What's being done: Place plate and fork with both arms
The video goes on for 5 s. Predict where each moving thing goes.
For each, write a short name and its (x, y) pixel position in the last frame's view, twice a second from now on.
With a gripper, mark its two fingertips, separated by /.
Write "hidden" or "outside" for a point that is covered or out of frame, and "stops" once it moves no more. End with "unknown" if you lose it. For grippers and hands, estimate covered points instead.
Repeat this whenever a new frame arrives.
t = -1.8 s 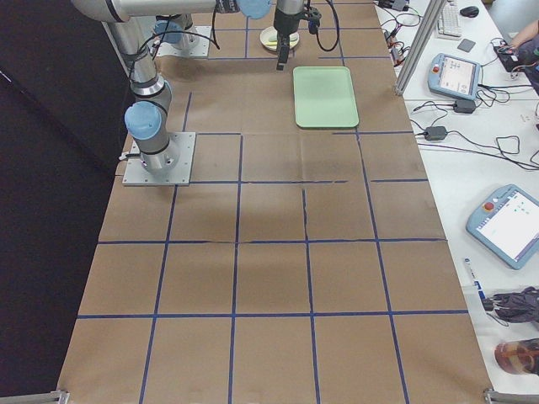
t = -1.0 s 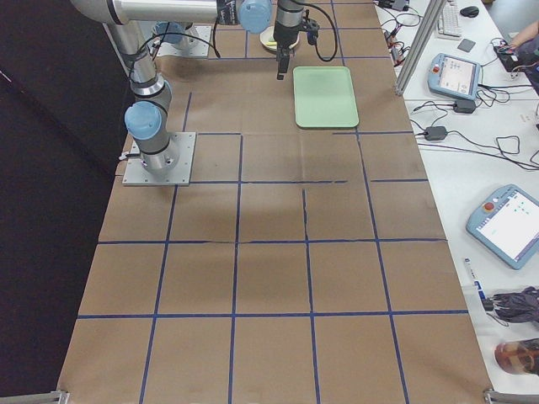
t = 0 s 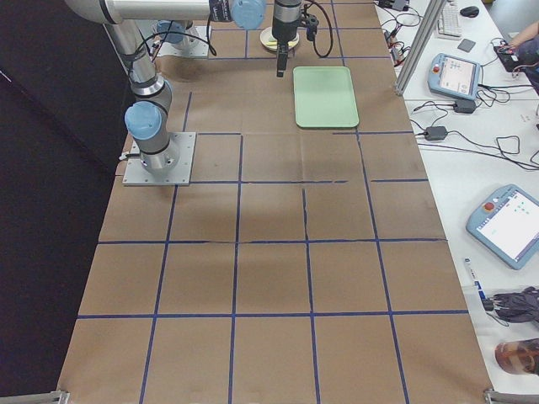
round white plate: (279, 39) (279, 39) (279, 39) (279, 39) (279, 39) (279, 39) (279, 39) (279, 39) (283, 39) (291, 40) (311, 58)
yellow plastic fork: (280, 43) (280, 43) (280, 43) (280, 43) (280, 43) (280, 43) (280, 43) (280, 43) (285, 44) (292, 45) (313, 63)
grey-green spoon: (280, 37) (280, 37) (280, 37) (280, 37) (280, 37) (280, 37) (280, 37) (280, 37) (285, 37) (292, 38) (313, 56)
robot's left gripper: (294, 5)/(293, 16) (297, 8)/(297, 20) (294, 5)/(295, 14) (287, 7)/(289, 15) (282, 14)/(284, 21) (281, 22)/(282, 28) (280, 26)/(281, 29) (280, 27)/(280, 29) (280, 27)/(280, 27) (289, 28)/(289, 29) (310, 42)/(310, 42)

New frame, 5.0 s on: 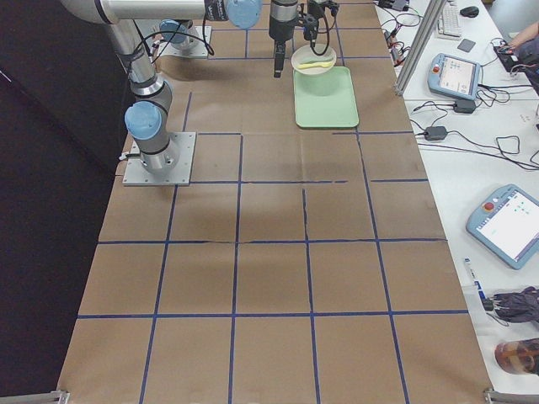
round white plate: (313, 60) (319, 71) (325, 83) (329, 92) stops
yellow plastic fork: (315, 65) (321, 77) (327, 88) (332, 97) stops
grey-green spoon: (315, 58) (321, 70) (326, 82) (330, 90) stops
robot's left gripper: (312, 44)/(312, 44) (327, 70)/(327, 70) (326, 70)/(327, 73) (319, 38)/(321, 47) outside/(297, 7) outside outside outside outside stops
robot's right gripper: (278, 60)/(277, 77) (277, 62)/(275, 79) (276, 63)/(275, 79) (277, 63)/(276, 79) (286, 64)/(285, 80) (304, 66)/(305, 82) (316, 63)/(320, 78) (319, 68)/(323, 82) (329, 76)/(332, 89) (332, 87)/(334, 93) (329, 91)/(331, 97)

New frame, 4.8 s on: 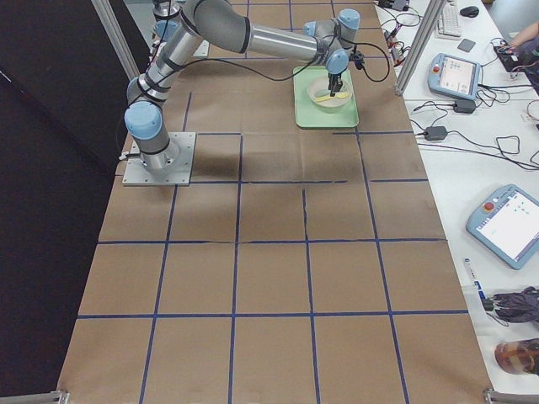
yellow plastic fork: (332, 97) (332, 97) (332, 97) (332, 97) (332, 97) (332, 96) (332, 95) (332, 89) (332, 98) (331, 114) (331, 123)
robot's right gripper: (330, 90)/(332, 96) (327, 92)/(329, 98) (326, 95)/(328, 101) (326, 96)/(328, 101) (327, 97)/(328, 100) (327, 96)/(328, 99) (326, 94)/(327, 97) (326, 87)/(326, 90) (327, 92)/(327, 95) (325, 107)/(325, 110) (326, 116)/(326, 116)

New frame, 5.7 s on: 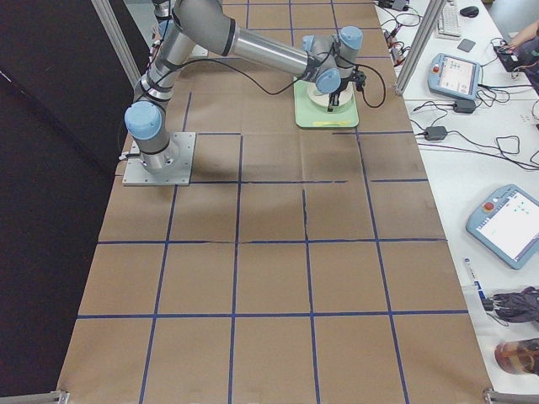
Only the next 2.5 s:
robot's right gripper: (329, 111)/(329, 111) (322, 92)/(322, 98) (304, 67)/(306, 83) (284, 60)/(285, 77) (276, 64)/(277, 81) (276, 64)/(277, 81)

